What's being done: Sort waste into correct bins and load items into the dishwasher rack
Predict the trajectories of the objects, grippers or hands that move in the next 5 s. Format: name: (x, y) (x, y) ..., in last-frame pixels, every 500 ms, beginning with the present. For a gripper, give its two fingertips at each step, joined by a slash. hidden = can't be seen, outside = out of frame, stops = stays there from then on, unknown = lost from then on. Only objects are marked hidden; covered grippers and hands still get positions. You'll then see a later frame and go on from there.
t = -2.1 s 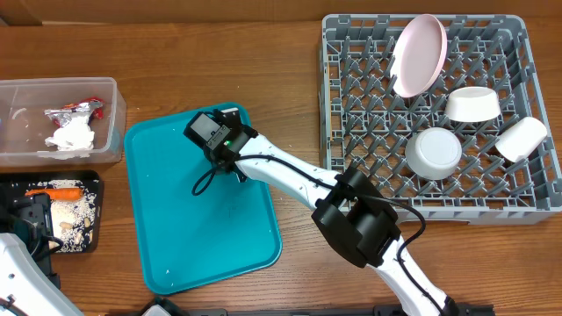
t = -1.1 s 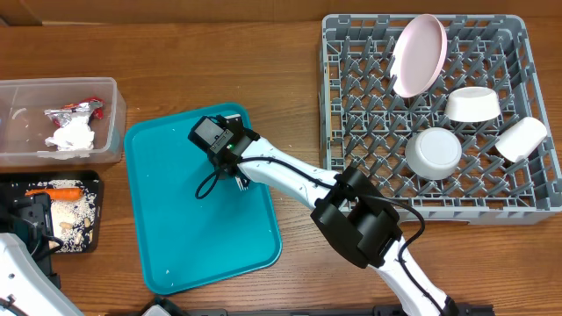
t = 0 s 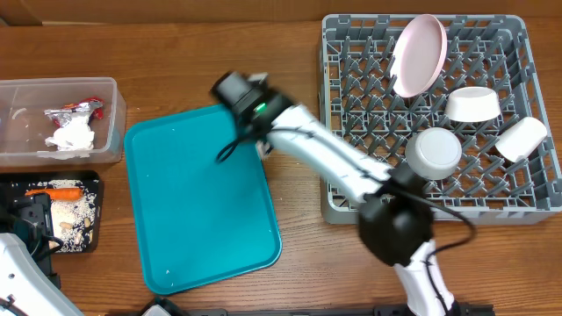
white plastic fork: (257, 132) (340, 67) stops
robot's right gripper: (265, 126)/(268, 126) (351, 63)/(353, 63) (325, 74)/(358, 75) (328, 86)/(370, 90) (401, 101)/(458, 119) (437, 161)/(497, 186) (414, 182)/(470, 206) (414, 164)/(466, 188) (400, 179)/(437, 189) (394, 178)/(426, 175) (396, 181)/(435, 177)

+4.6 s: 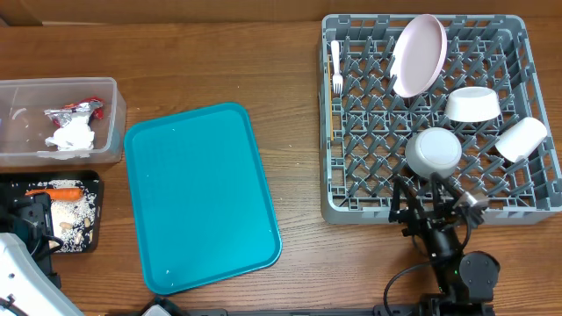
robot's left gripper: (50, 279)/(43, 222) (50, 279)/(43, 222) (50, 279)/(43, 222) (50, 279)/(43, 222) (47, 282)/(43, 225) (114, 212)/(126, 165) (146, 198)/(168, 174) (147, 195)/(188, 186) (143, 188)/(190, 185) stops
robot's right gripper: (397, 177)/(431, 174) (396, 181)/(436, 177) (405, 177)/(446, 178) stops

